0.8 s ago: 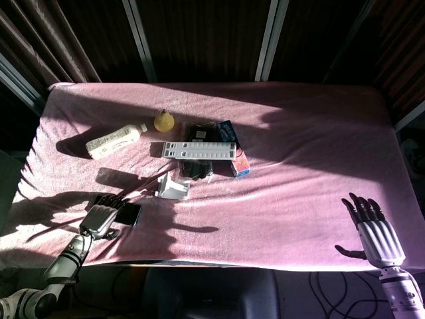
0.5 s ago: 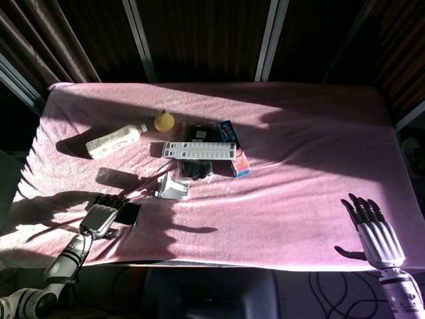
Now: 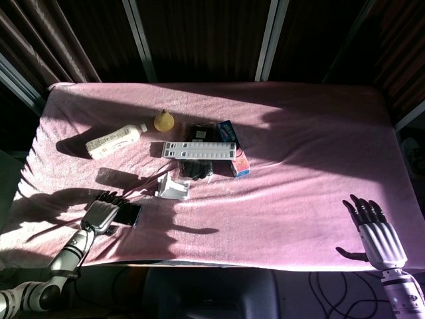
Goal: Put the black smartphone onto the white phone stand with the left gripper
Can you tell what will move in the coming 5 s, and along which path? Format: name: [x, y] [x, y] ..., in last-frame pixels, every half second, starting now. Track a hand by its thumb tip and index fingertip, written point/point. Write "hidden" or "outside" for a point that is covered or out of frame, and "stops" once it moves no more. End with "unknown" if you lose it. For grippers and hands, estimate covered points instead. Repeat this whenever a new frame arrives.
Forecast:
black smartphone: [117, 211] [117, 211] [116, 211] [117, 212] [120, 203] [131, 192] [151, 181] [163, 177] [166, 177] [166, 180] [167, 181]
left robot hand: [118, 227]/[129, 200] [118, 224]/[127, 200] [116, 225]/[126, 201] [118, 226]/[127, 201] [123, 216]/[125, 191] [133, 205]/[134, 178] [151, 192]/[157, 165] [163, 188]/[166, 163] [165, 188]/[169, 164] [164, 191]/[169, 167] [165, 193]/[167, 159]

